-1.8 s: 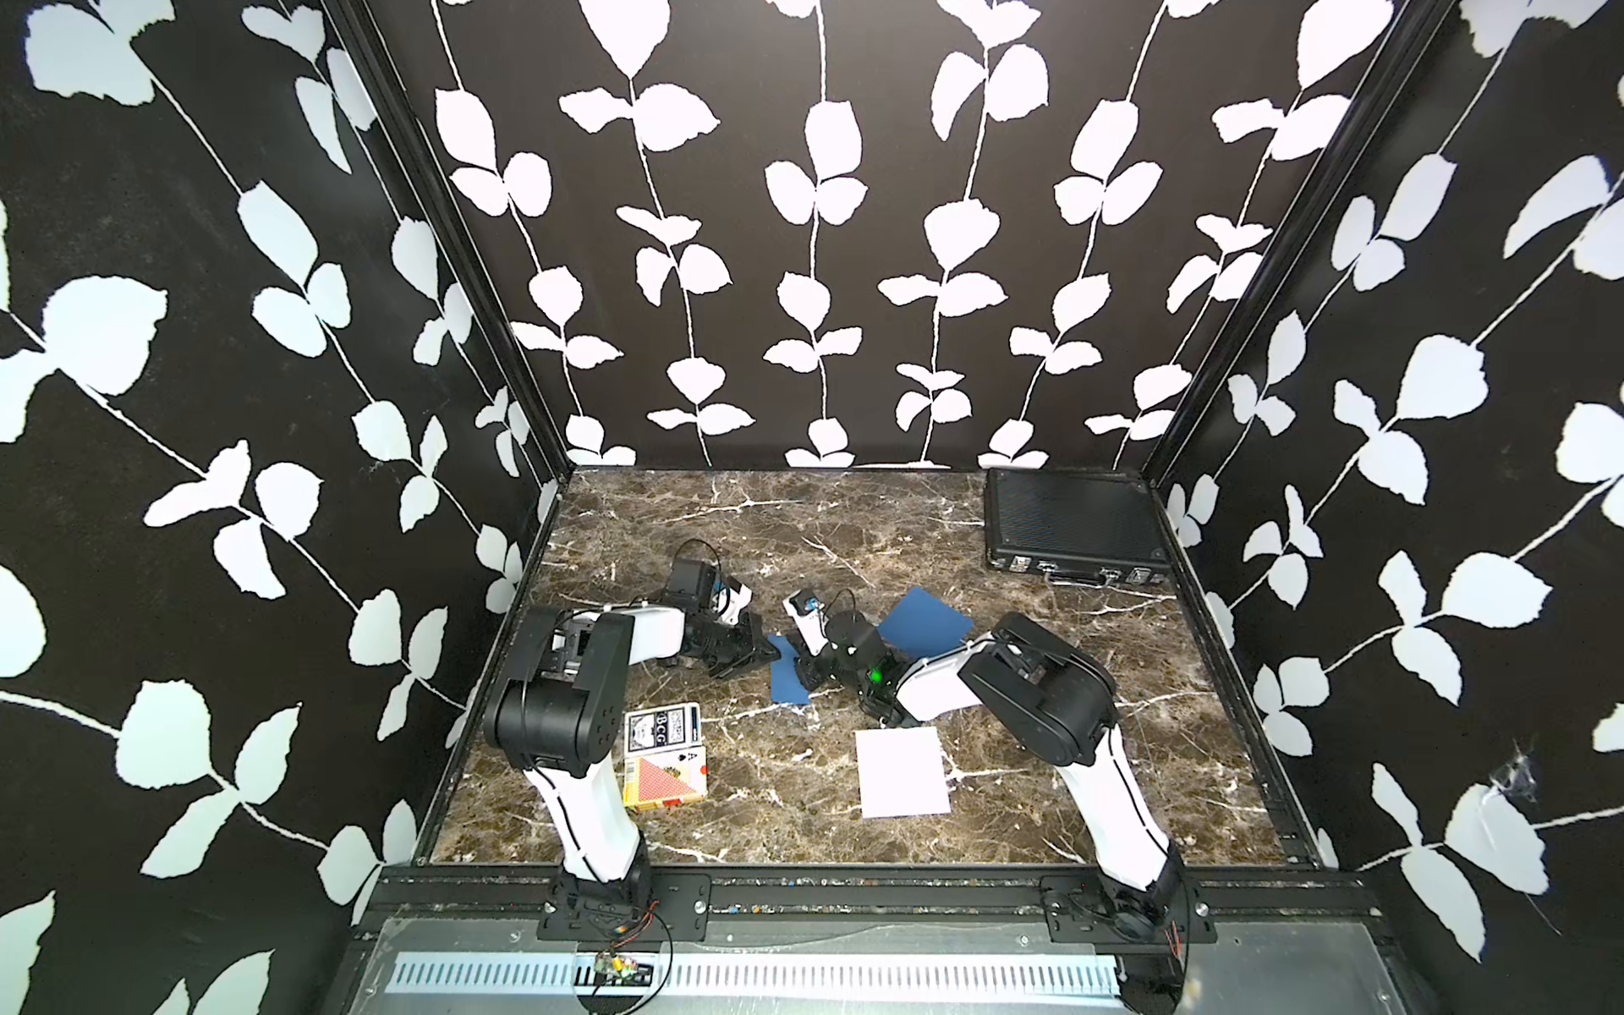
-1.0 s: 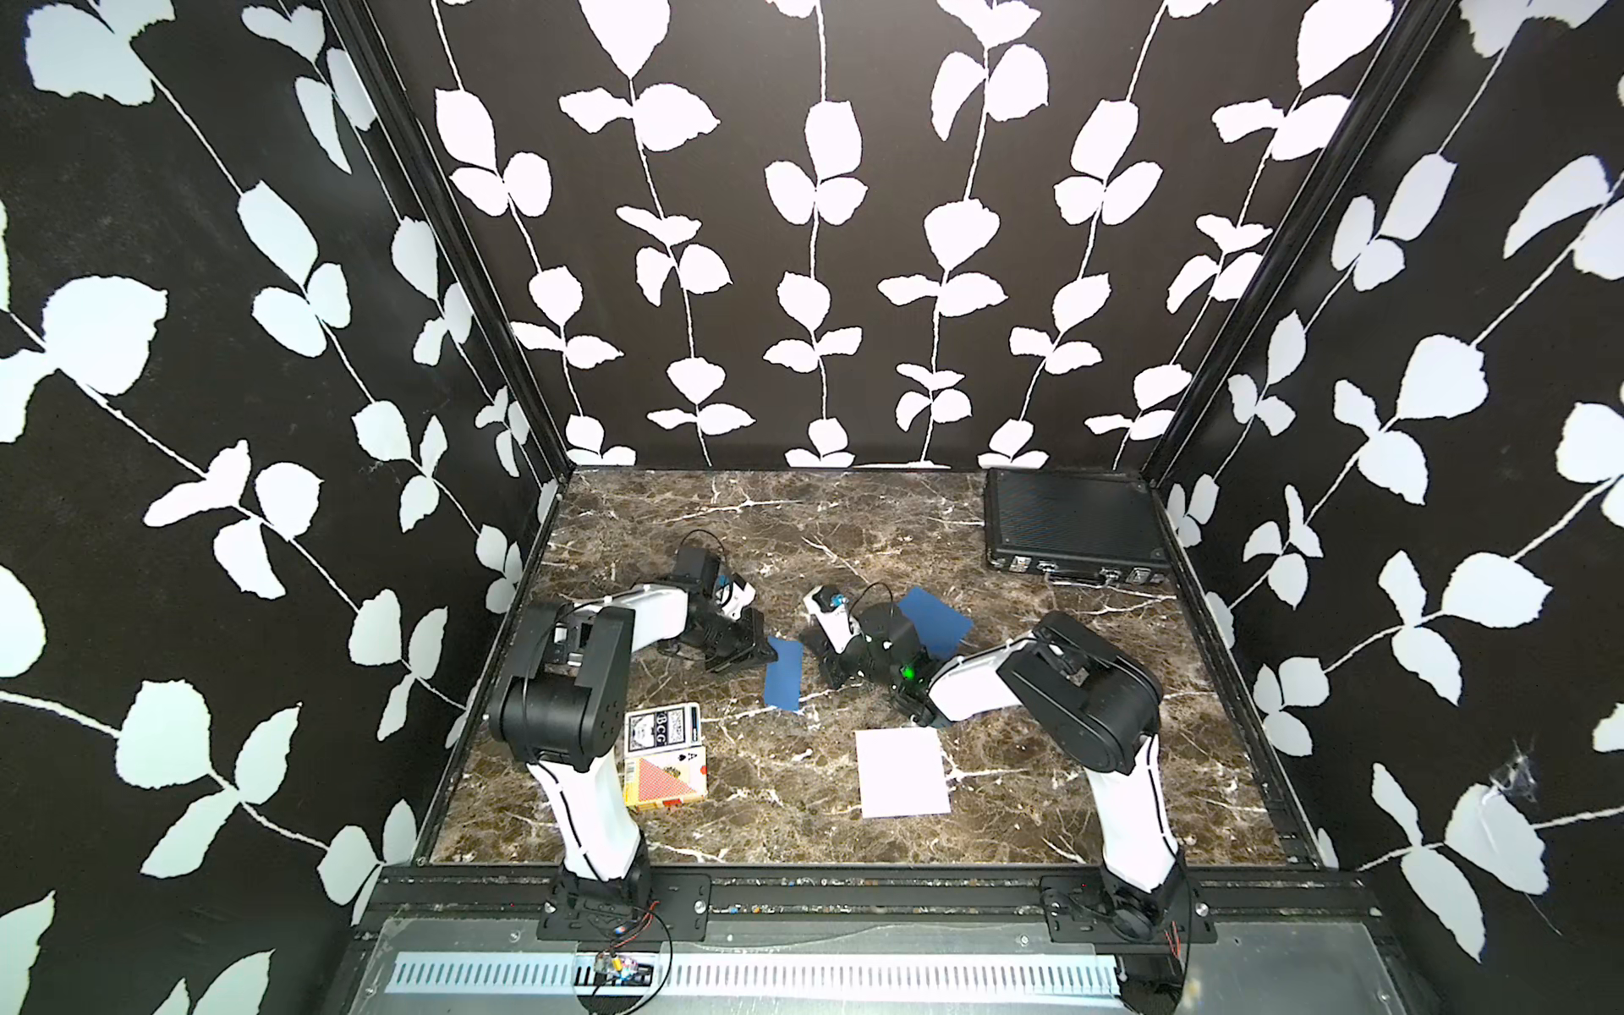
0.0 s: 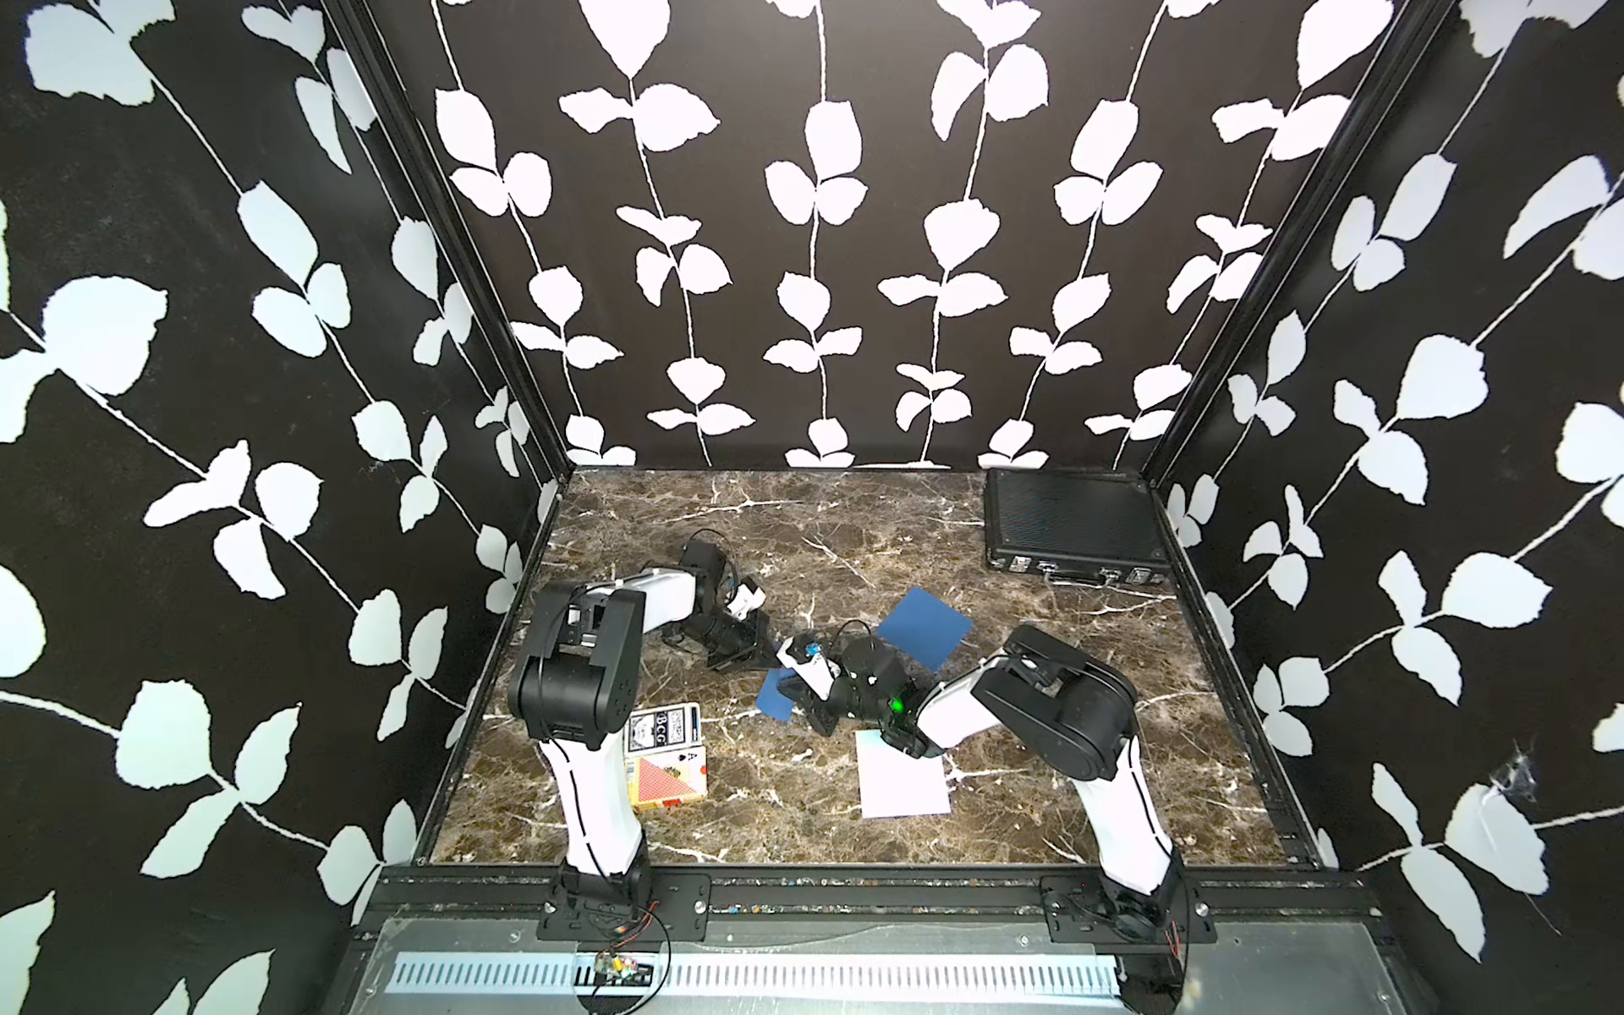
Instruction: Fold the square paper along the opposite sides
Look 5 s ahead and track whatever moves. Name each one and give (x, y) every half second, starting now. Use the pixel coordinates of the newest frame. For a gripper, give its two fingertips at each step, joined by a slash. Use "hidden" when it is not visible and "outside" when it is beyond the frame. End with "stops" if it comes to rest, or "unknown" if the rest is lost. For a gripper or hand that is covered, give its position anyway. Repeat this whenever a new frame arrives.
robot's right gripper: (778, 692)/(780, 689) (784, 709)/(784, 709) (784, 722)/(784, 722) (781, 737)/(781, 737) (800, 660)/(800, 659) (790, 660)/(790, 660) (796, 657)/(796, 656) (810, 642)/(810, 642) (792, 648)/(792, 648) (799, 648)/(799, 648) (816, 641)/(817, 640)

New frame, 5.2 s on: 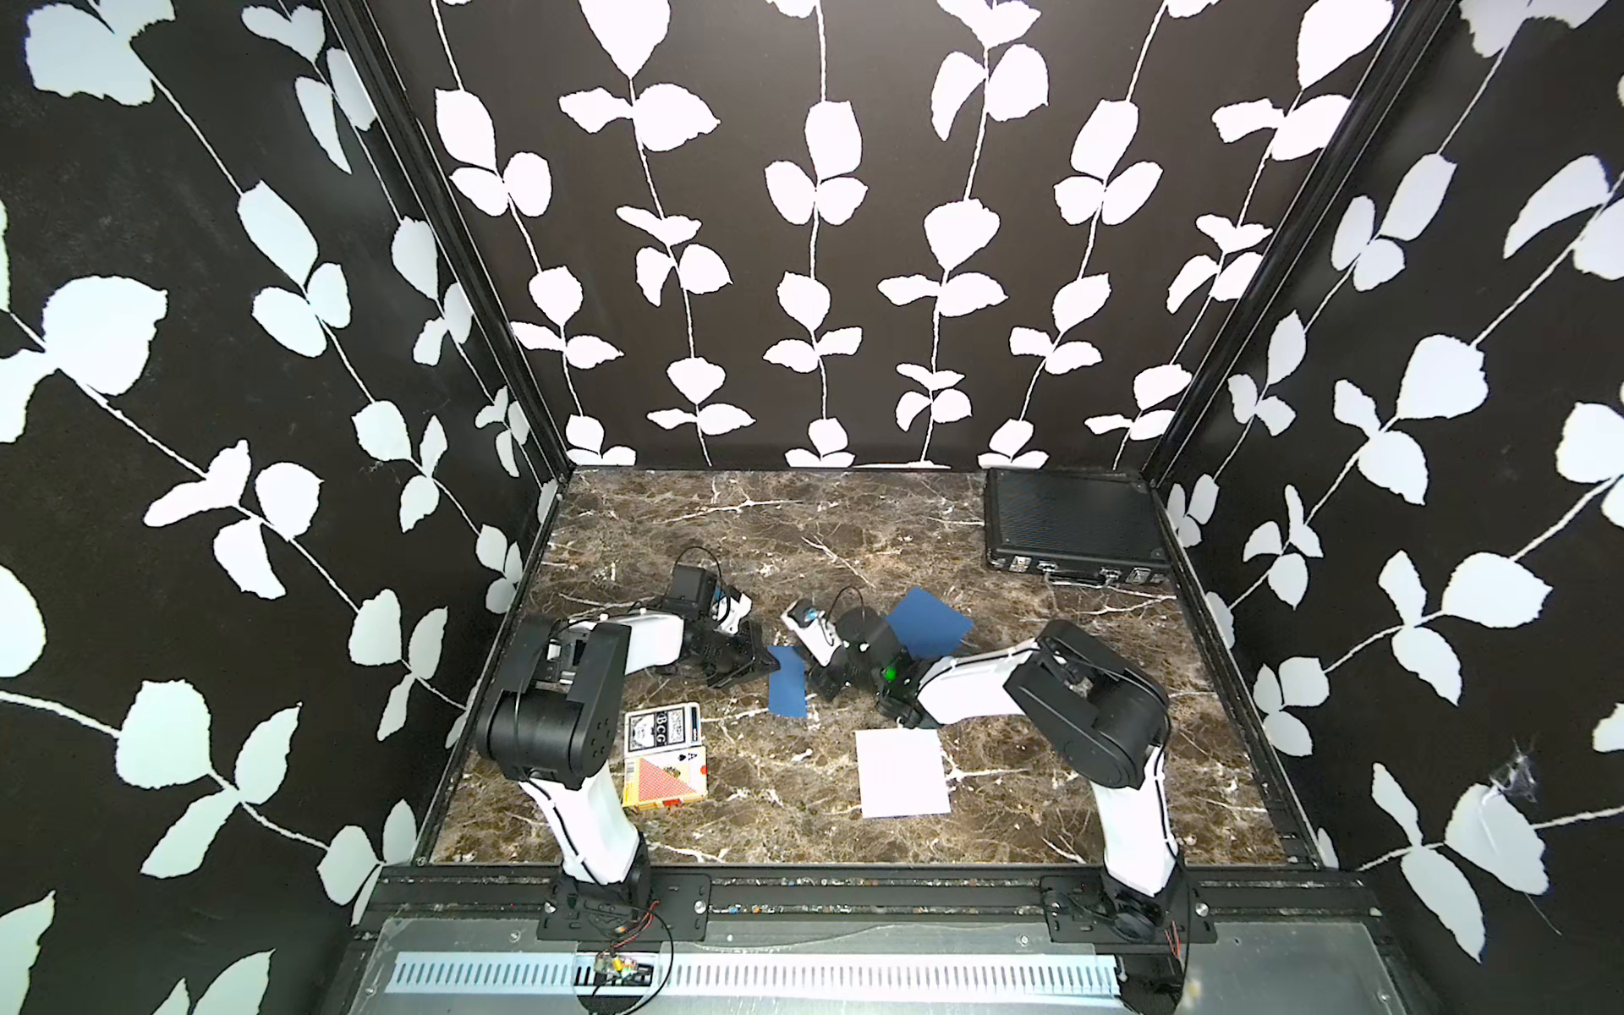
folded blue paper: (789, 683) (789, 683) (789, 683) (789, 683) (789, 683) (788, 683) (787, 683) (787, 683) (789, 680) (797, 654) (809, 602)
robot's left gripper: (779, 666)/(779, 666) (779, 666)/(779, 666) (778, 666)/(778, 666) (779, 666)/(779, 666) (777, 666)/(777, 666) (776, 665)/(776, 665) (776, 666)/(776, 666) (777, 667)/(777, 667) (779, 666)/(779, 666) (796, 627)/(796, 627) (807, 578)/(807, 577)
robot's right gripper: (794, 647)/(795, 646) (791, 673)/(791, 672) (812, 680)/(812, 679) (785, 687)/(787, 684) (798, 705)/(800, 702) (802, 742)/(803, 738) (792, 640)/(793, 638) (792, 650)/(793, 649) (805, 646)/(806, 645) (824, 588)/(834, 583) (828, 592)/(835, 602)

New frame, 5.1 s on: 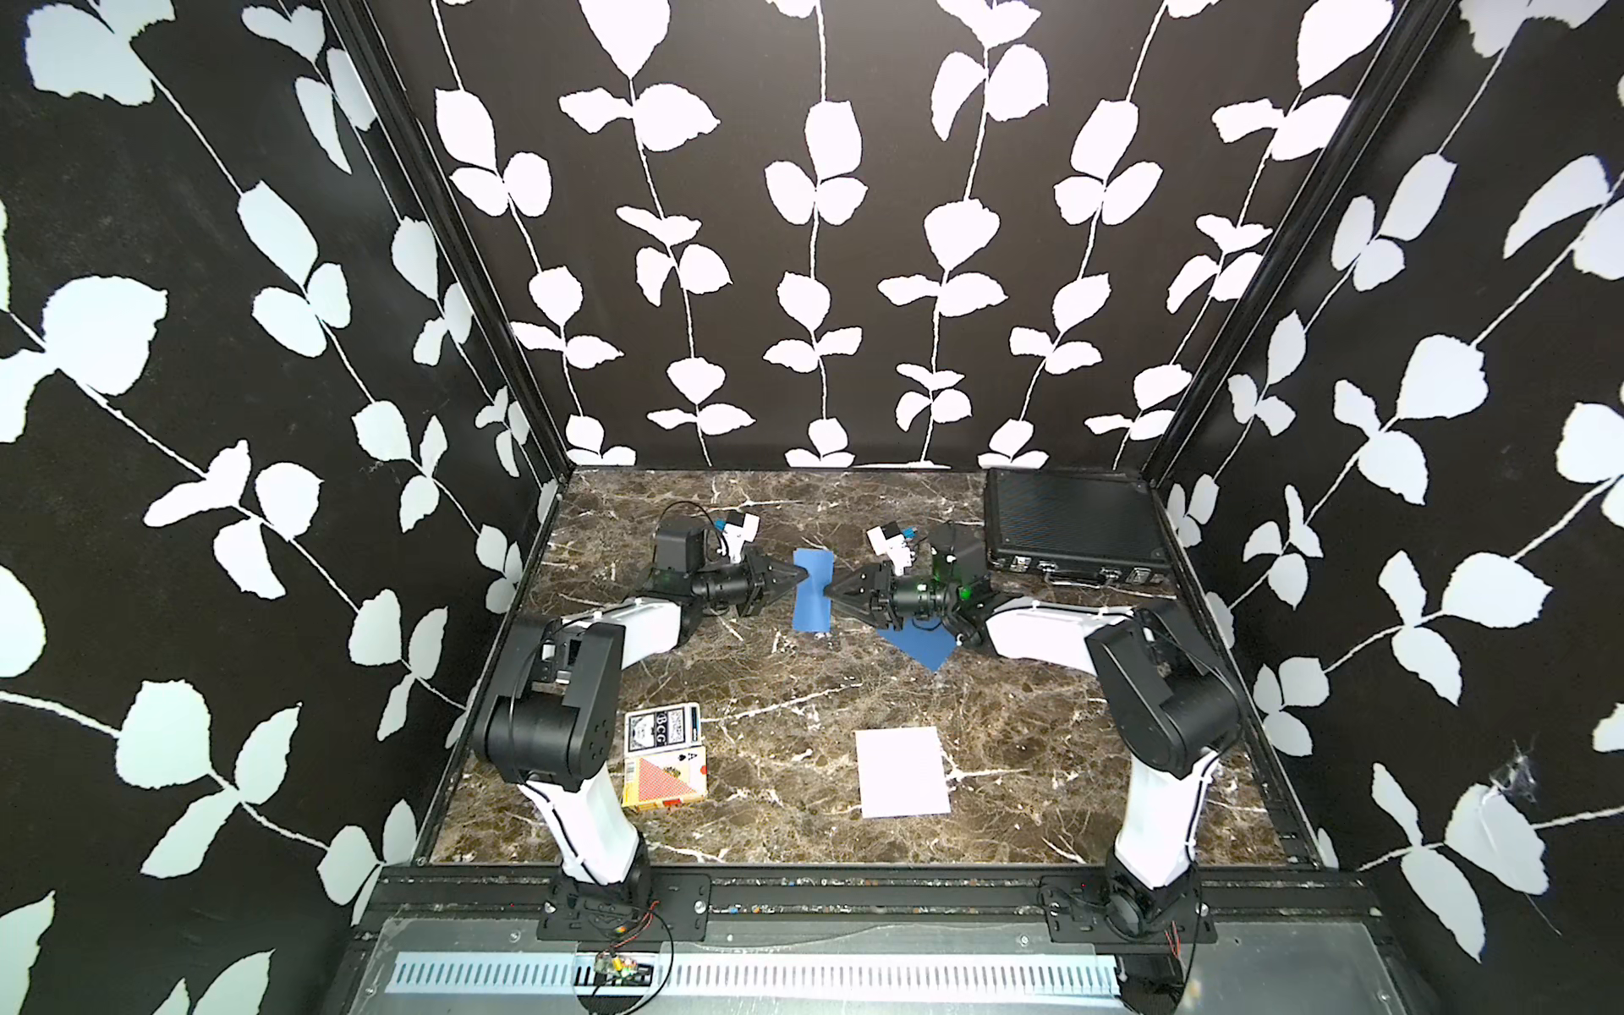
blue square paper: (926, 627) (926, 627) (926, 627) (926, 627) (926, 627) (926, 627) (926, 627) (925, 628) (899, 638) (863, 653) (853, 667)
robot's left gripper: (807, 574)/(807, 574) (807, 571)/(807, 570) (807, 574)/(807, 574) (797, 585)/(806, 572) (759, 599)/(795, 578) (755, 599)/(793, 578) (755, 599)/(793, 577) (775, 612)/(819, 598) (782, 620)/(826, 607) (784, 616)/(827, 604) (786, 634)/(827, 621)
robot's right gripper: (826, 590)/(832, 602) (828, 605)/(833, 615) (831, 610)/(831, 610) (837, 618)/(837, 618) (815, 581)/(815, 581) (819, 572)/(825, 575) (826, 574)/(837, 578) (909, 600)/(938, 599) (910, 622)/(936, 619) (850, 660)/(868, 641) (842, 643)/(863, 624)

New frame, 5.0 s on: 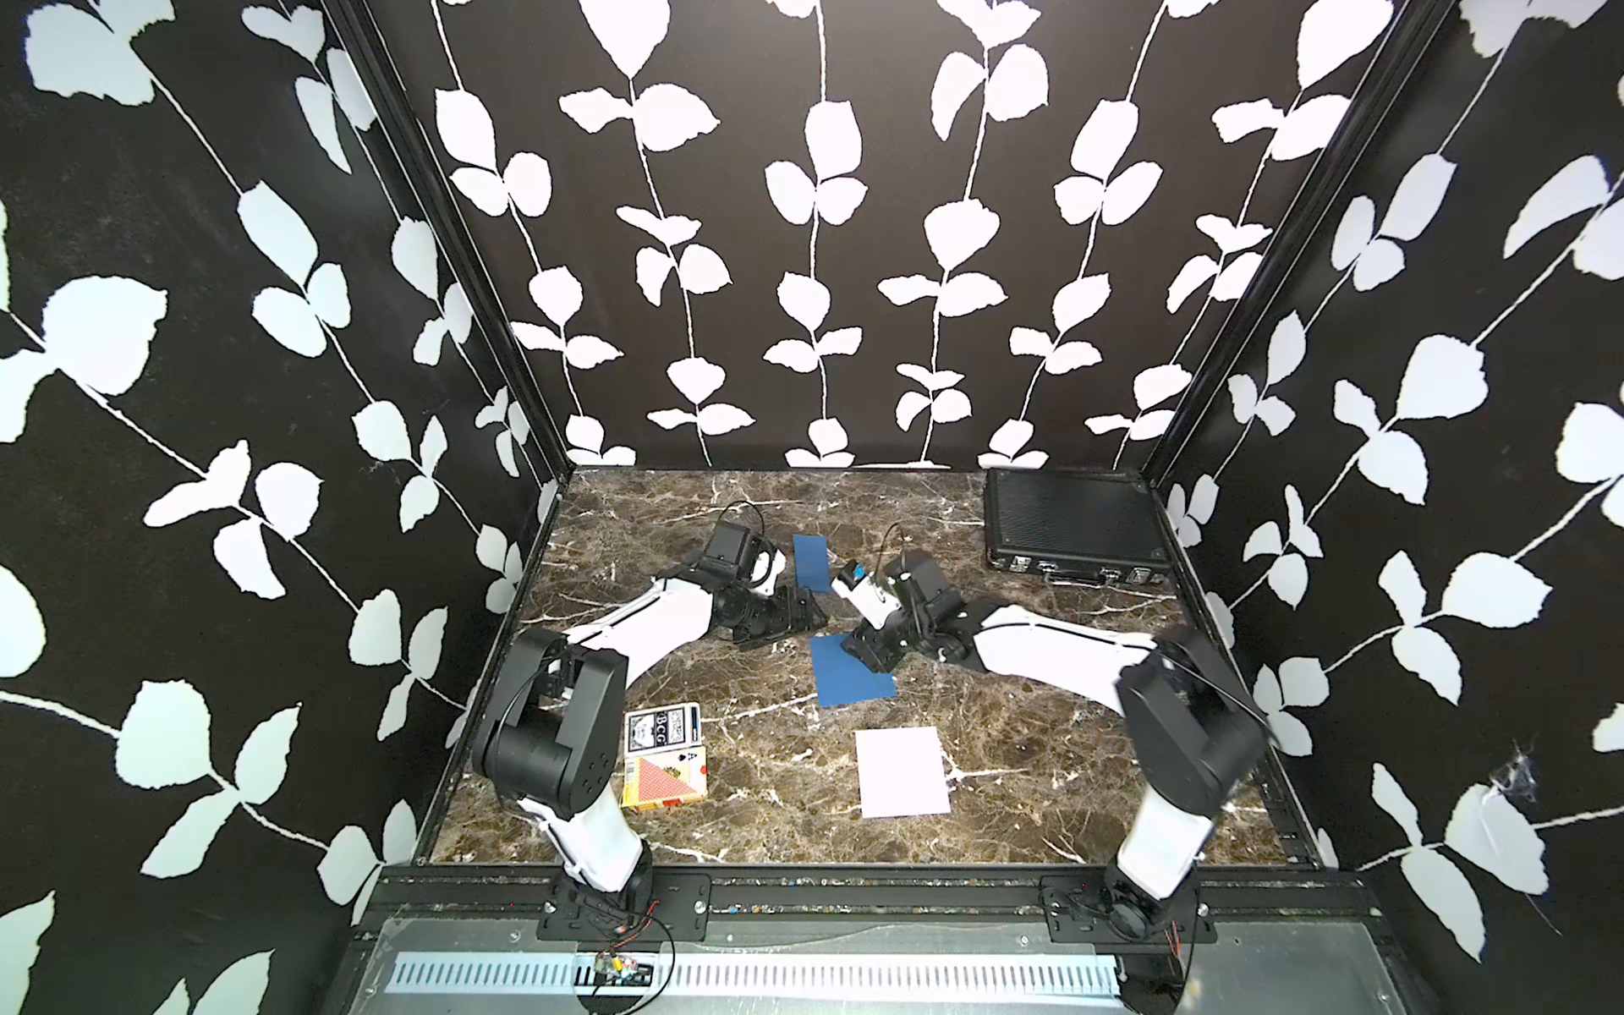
blue square paper: (853, 667) (853, 667) (854, 660) (853, 655) (850, 655) (843, 641) (844, 599) stops
robot's left gripper: (786, 634)/(827, 621) (808, 671)/(848, 654) (823, 661)/(862, 642) (823, 658)/(856, 644) (826, 658)/(843, 652) (822, 638)/(835, 633) (831, 602)/(840, 597) stops
robot's right gripper: (842, 643)/(863, 624) (882, 663)/(902, 668) (868, 666)/(886, 670) (858, 663)/(875, 666) (858, 663)/(875, 666) (884, 633)/(899, 641) (880, 587)/(886, 603) (869, 560)/(869, 576) (885, 552)/(885, 567) (851, 565)/(850, 578) (849, 568)/(849, 568)

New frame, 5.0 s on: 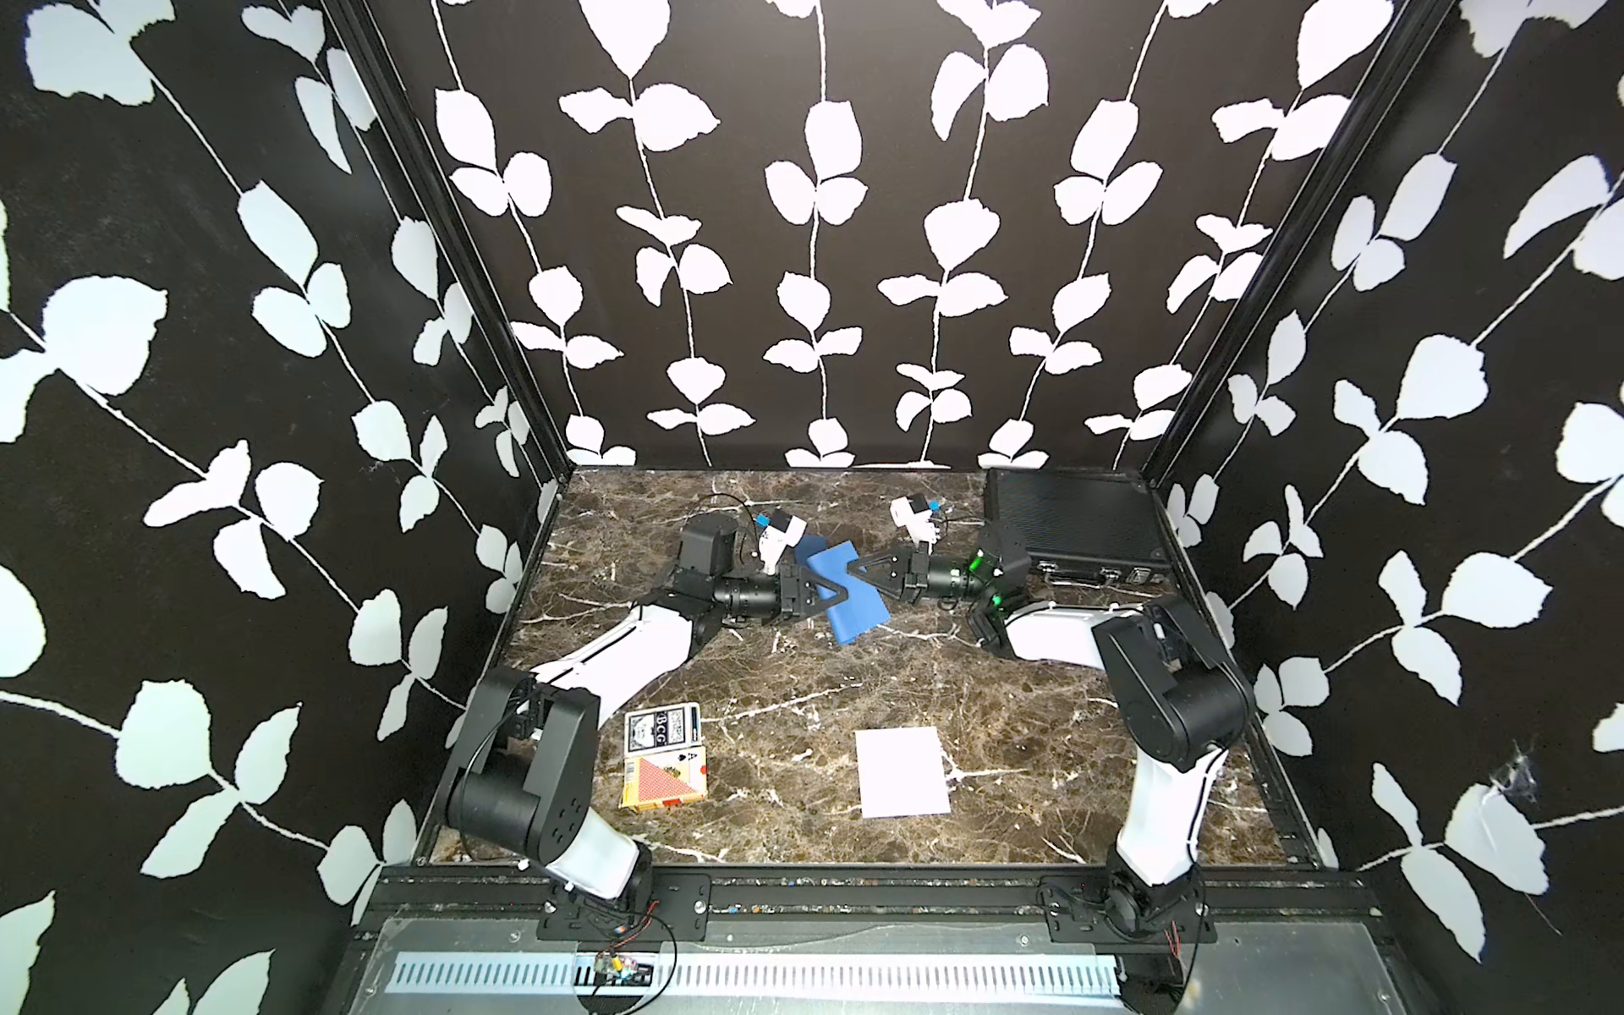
robot's left gripper: (841, 598)/(847, 594) (817, 585)/(839, 568) (825, 567)/(834, 559) (826, 568)/(832, 564) (834, 567)/(834, 567) stops
robot's right gripper: (849, 568)/(849, 568) (859, 531)/(859, 531) (866, 548)/(866, 548) (880, 549)/(880, 549) (880, 558)/(881, 560) (856, 596)/(864, 604) (856, 578)/(857, 587) (879, 574)/(879, 583) (882, 583)/(883, 594) (855, 603)/(859, 612) (834, 591)/(837, 597)

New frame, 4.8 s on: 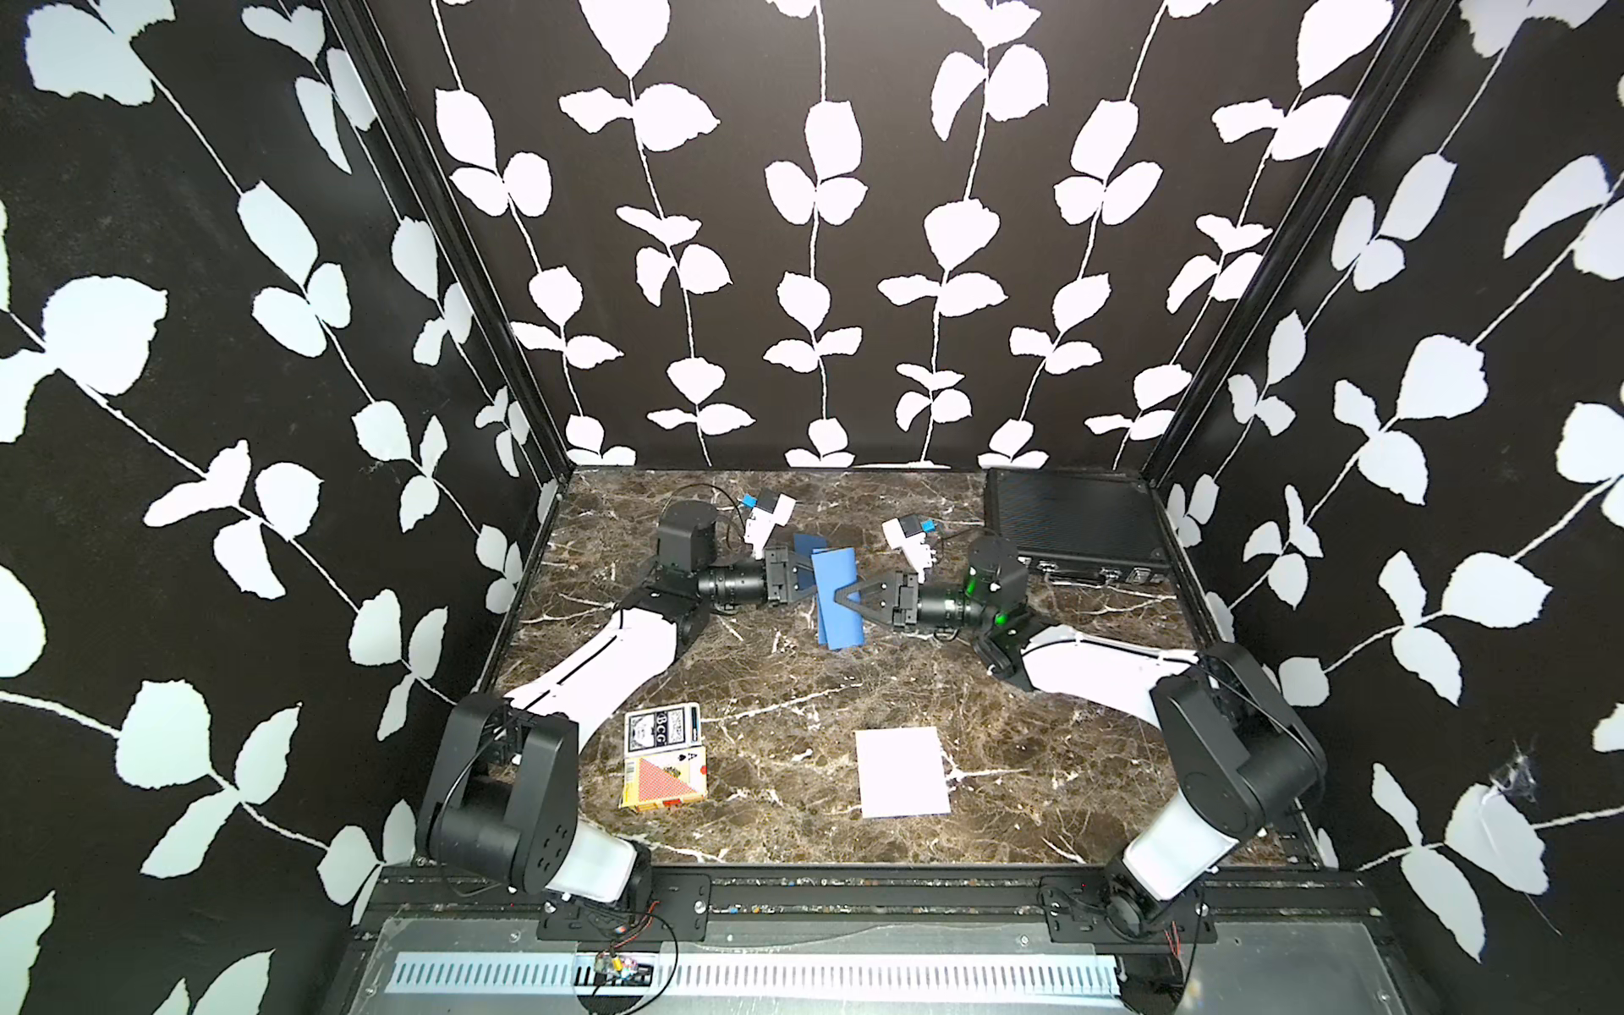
blue square paper: (837, 599) (837, 591) (837, 594) (840, 594) (840, 596) (836, 592) (835, 586) (835, 586) (837, 634) (855, 662) (855, 667)
robot's left gripper: (838, 576)/(838, 576) (838, 576)/(838, 576) (838, 576)/(838, 576) (838, 576)/(838, 575) (833, 580)/(838, 578) (786, 557)/(811, 551) (823, 572)/(829, 569) (828, 567)/(828, 567) (840, 611)/(840, 611) (861, 644)/(861, 644) (858, 650)/(858, 650)
robot's right gripper: (837, 595)/(840, 602) (833, 586)/(834, 590) (833, 592)/(834, 594) (832, 591)/(833, 592) (833, 595)/(833, 595) (831, 590)/(831, 590) (829, 584)/(829, 584) (830, 582)/(831, 585) (880, 635)/(889, 624) (876, 669)/(878, 666) (858, 657)/(858, 656)

